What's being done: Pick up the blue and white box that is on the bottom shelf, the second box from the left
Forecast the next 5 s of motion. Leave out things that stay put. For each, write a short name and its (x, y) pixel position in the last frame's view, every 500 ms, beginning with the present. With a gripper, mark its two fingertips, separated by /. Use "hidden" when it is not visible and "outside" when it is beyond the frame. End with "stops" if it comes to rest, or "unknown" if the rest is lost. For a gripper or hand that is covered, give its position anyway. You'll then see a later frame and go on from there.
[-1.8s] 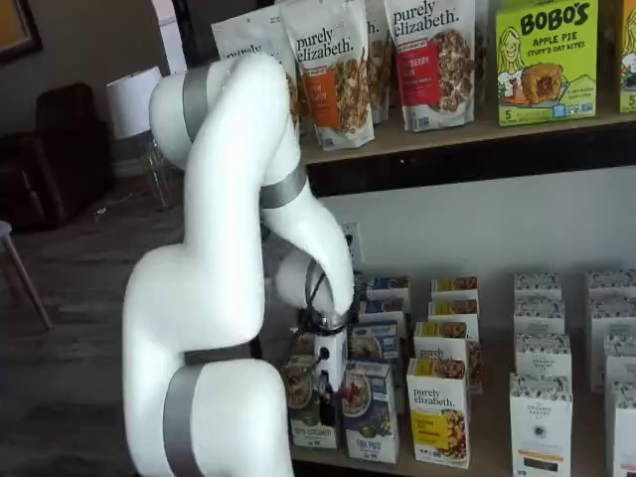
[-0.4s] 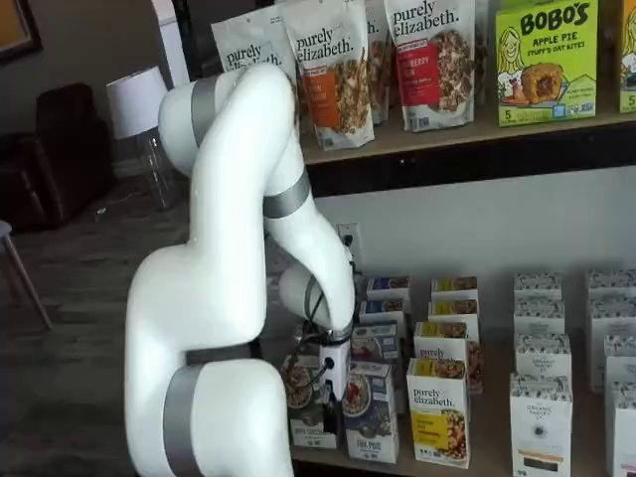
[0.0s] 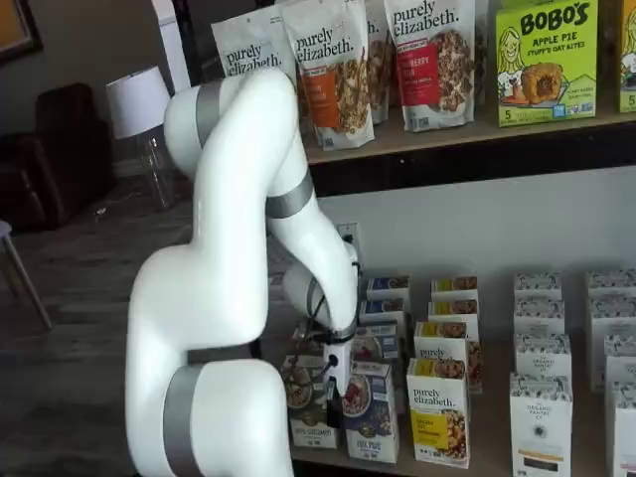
gripper: (334, 423)/(343, 390) (336, 416)/(345, 384) (337, 406)/(345, 374) (341, 399)/(349, 367) (342, 392)/(350, 361) (344, 385)/(352, 354) (347, 383)/(355, 352) (351, 384)/(358, 353) (356, 385)/(362, 355) (358, 390)/(364, 361) (359, 392)/(365, 364)

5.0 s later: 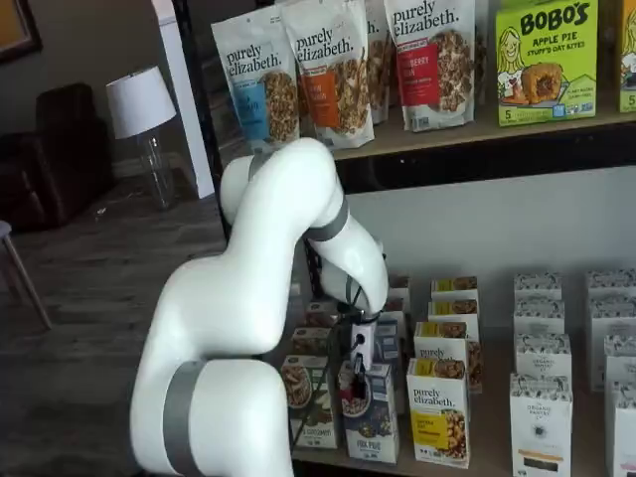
blue and white Flax Plus box: (371, 412) (371, 412) (370, 412) (369, 413) (369, 413) (364, 420) (359, 426) (352, 437) (346, 446) (335, 444) (327, 432)
gripper: (359, 392)/(365, 364) (360, 391)/(364, 370) (359, 391)/(364, 371) (359, 390)/(363, 374) (360, 391)/(363, 376) (356, 393)/(360, 378) (350, 400)/(354, 385) (343, 412)/(347, 396) (337, 422)/(341, 404) (323, 419)/(328, 400) (315, 408)/(321, 390)

